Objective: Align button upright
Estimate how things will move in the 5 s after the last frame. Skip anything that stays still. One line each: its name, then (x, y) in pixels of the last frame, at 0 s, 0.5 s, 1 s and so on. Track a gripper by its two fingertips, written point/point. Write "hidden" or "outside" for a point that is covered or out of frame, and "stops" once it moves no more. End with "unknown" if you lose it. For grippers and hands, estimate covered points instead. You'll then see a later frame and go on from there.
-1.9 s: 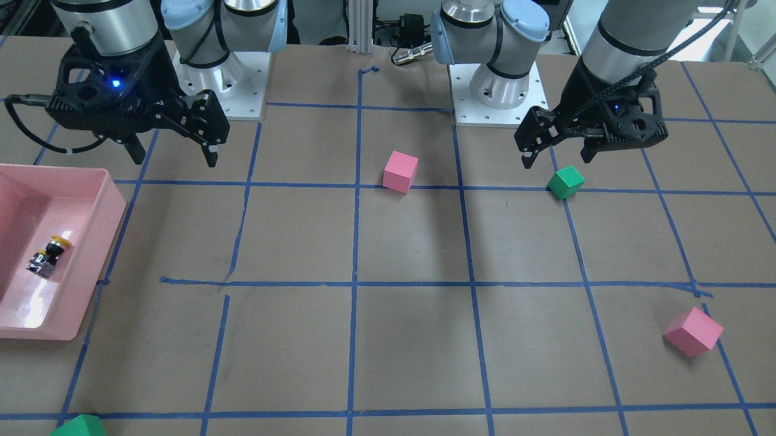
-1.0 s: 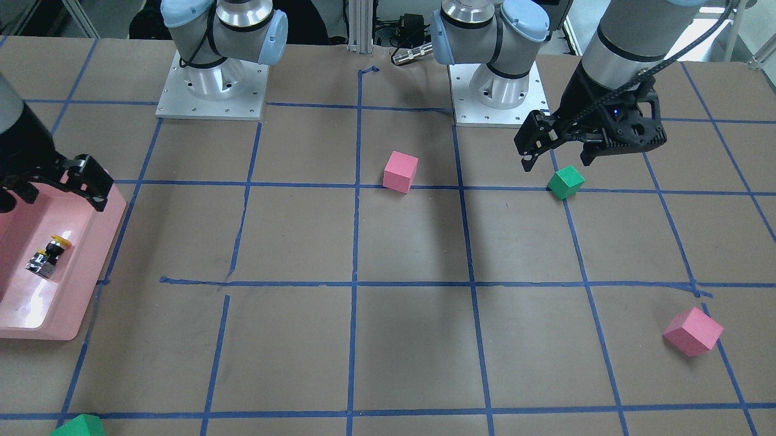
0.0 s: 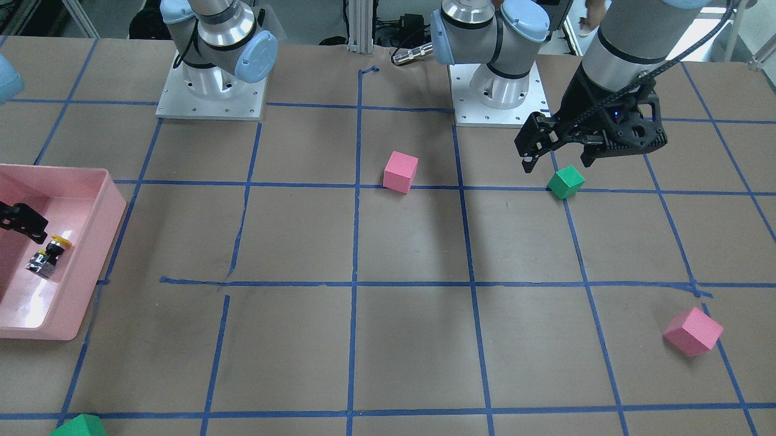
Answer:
yellow-capped push button: (48, 257) (48, 257) (48, 257) (48, 257) (48, 257) (48, 257) (48, 257) (43, 258) (30, 262) (17, 266) (139, 277)
robot's right gripper: (40, 241)/outside (52, 248)/(6, 241) (56, 252)/(11, 245) (60, 256)/(18, 251) (64, 256)/(23, 251) (69, 254)/(31, 251) (65, 254)/(39, 253) (55, 254)/(39, 254) (30, 258)/(12, 258) (20, 262)/outside (150, 272)/(131, 271)

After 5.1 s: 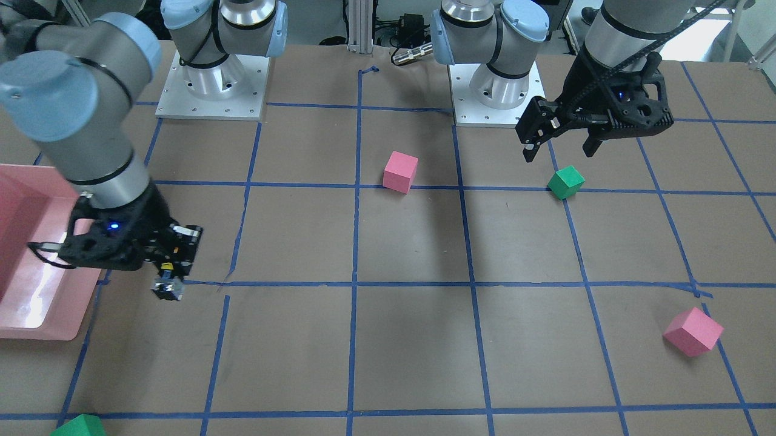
yellow-capped push button: (167, 280) (253, 272) (339, 264) (360, 264) stops
robot's left gripper: (583, 154)/(529, 159) (582, 153)/(528, 159) (580, 154)/(526, 160) (580, 155)/(527, 160) (580, 155)/(527, 160) (580, 156)/(527, 162) (580, 162)/(527, 168) (581, 172)/(529, 179) (543, 205)/(493, 211) (455, 218)/(409, 224) (412, 240)/(370, 248)
robot's right gripper: (193, 269)/(174, 267) (337, 243)/(321, 243) (361, 251)/(346, 253) (368, 254)/(354, 257) (372, 254)/(358, 257) (373, 257)/(356, 261) (380, 254)/(349, 259) (357, 235)/(308, 237) (262, 183)/(204, 180) (206, 145)/(139, 139) (196, 145)/(125, 142)

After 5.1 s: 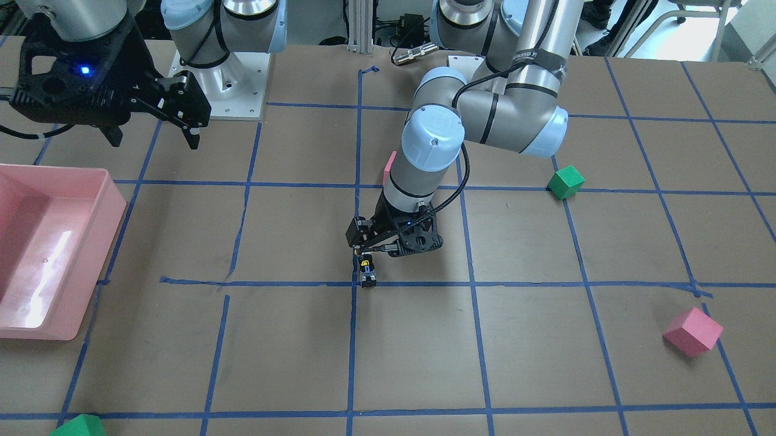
yellow-capped push button: (365, 266) (365, 266) (365, 266) (365, 266) (365, 266) (358, 261) (347, 251) (347, 249) (352, 250) (358, 251) (359, 254)
robot's left gripper: (403, 243)/(362, 251) (384, 241)/(346, 249) (380, 246)/(348, 253) (379, 252)/(348, 259) (370, 254)/(354, 259) (362, 248)/(347, 254) (343, 233)/(332, 245) (345, 230)/(338, 243) (351, 232)/(347, 246) (354, 232)/(351, 249) (358, 238)/(357, 256)

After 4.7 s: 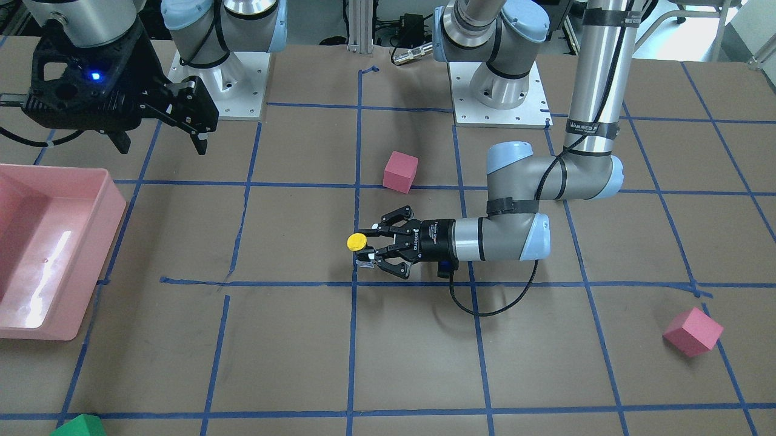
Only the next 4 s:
robot's left gripper: (358, 235)/(355, 252) (357, 240)/(356, 258) (355, 244)/(354, 262) (354, 244)/(353, 262) (356, 244)/(354, 265) (366, 235)/(363, 279) (404, 259)/(403, 308) (521, 281)/(505, 317) (619, 237)/(569, 250)

